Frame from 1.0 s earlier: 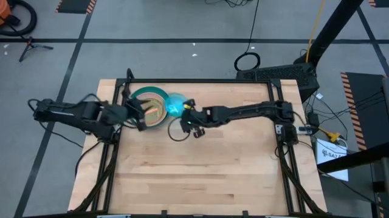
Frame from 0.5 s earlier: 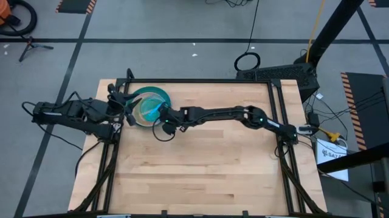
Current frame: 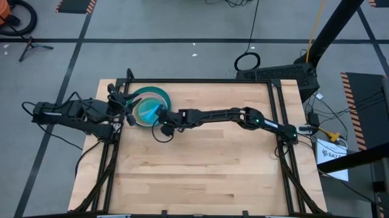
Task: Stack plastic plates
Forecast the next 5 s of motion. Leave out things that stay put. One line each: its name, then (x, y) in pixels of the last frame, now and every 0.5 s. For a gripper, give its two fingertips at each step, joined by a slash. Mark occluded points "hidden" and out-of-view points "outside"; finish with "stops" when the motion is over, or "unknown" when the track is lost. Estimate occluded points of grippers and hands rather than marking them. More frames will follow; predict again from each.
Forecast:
robot's left gripper: (140, 94)/(143, 98) (140, 94)/(143, 98) (140, 94)/(143, 98) (140, 94)/(143, 98) (140, 94)/(143, 98) (142, 97)/(144, 101) (148, 105)/(150, 109) (154, 114)/(155, 118) (158, 108)/(159, 112) (155, 116)/(155, 118) (153, 120)/(153, 120)
robot's right gripper: (165, 116)/(165, 116) (163, 116)/(162, 114) (163, 113)/(161, 109) (160, 116)/(161, 109) (160, 121)/(160, 114) (171, 120)/(171, 113) (198, 112)/(199, 105) (229, 108)/(232, 101) (243, 107)/(246, 100) (243, 110)/(246, 103) (245, 115)/(247, 108)

